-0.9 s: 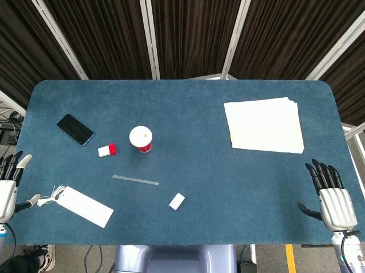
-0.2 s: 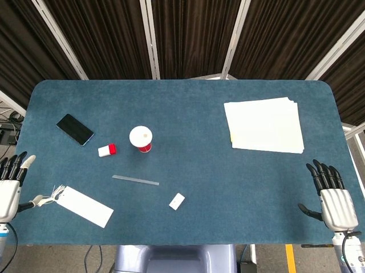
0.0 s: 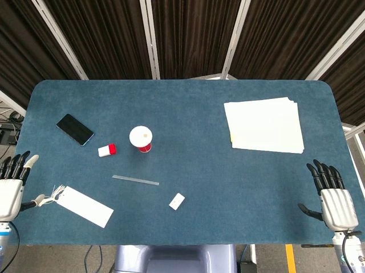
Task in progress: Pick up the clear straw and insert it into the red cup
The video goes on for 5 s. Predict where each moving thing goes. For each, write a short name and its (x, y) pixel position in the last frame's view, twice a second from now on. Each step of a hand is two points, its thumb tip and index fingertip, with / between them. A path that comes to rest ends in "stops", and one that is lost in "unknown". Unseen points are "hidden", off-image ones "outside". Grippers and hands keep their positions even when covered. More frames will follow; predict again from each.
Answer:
clear straw: (136, 180) (136, 180) (136, 180) (136, 180) (136, 180) (136, 180) (136, 180) (137, 179) (138, 173) (147, 162) (152, 138)
left robot hand: (44, 195)/(38, 156) (65, 190)/(69, 171) (105, 181)/(108, 172) (130, 183)/(132, 176) (137, 183)/(139, 176) (140, 183)/(142, 177) (143, 184)/(144, 179) (143, 183)/(144, 180) (143, 178)/(144, 174) (151, 167)/(152, 163) (152, 141)/(153, 136)

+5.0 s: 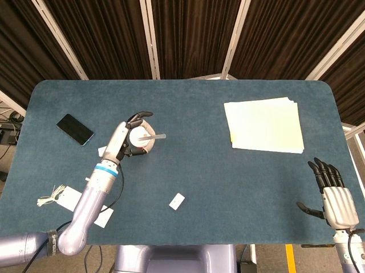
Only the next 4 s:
clear straw: (152, 138) (147, 129) (144, 124) (143, 123) (146, 125) (147, 126) (148, 130) (147, 132) (146, 133)
left robot hand: (152, 141)/(153, 136) (147, 132)/(148, 127) (143, 126)/(144, 121) (141, 126)/(143, 121) (145, 127)/(147, 122) (147, 127)/(149, 123) (148, 130)/(149, 125) (135, 139)/(137, 121) (128, 144)/(129, 119)

